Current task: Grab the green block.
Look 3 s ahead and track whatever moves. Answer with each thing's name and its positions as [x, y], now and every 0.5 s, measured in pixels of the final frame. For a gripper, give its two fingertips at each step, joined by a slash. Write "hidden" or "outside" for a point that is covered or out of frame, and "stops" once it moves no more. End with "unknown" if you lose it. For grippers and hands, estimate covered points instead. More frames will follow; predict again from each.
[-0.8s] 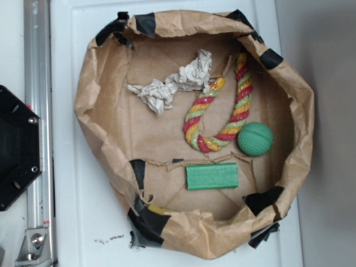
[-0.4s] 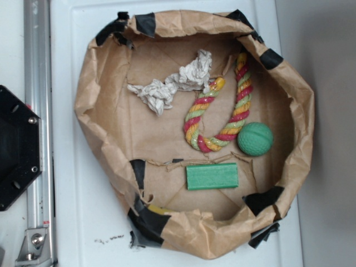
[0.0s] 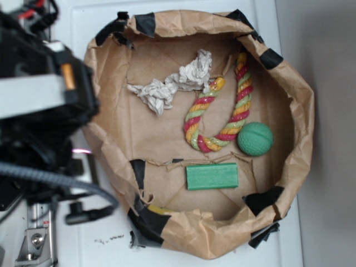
green block: [212, 176] [212, 176] [212, 176] [212, 178] [212, 180] [214, 138] [215, 113]
multicolored twisted rope: [219, 108] [219, 108] [219, 108] [220, 110] [221, 110] [226, 105] [229, 101]
black robot gripper: [56, 97]/[58, 147] [165, 93]/[166, 143] [211, 114]/[213, 160] [215, 146]/[215, 189] [210, 166]/[209, 193] [210, 122]/[208, 155] [209, 96]/[208, 132]

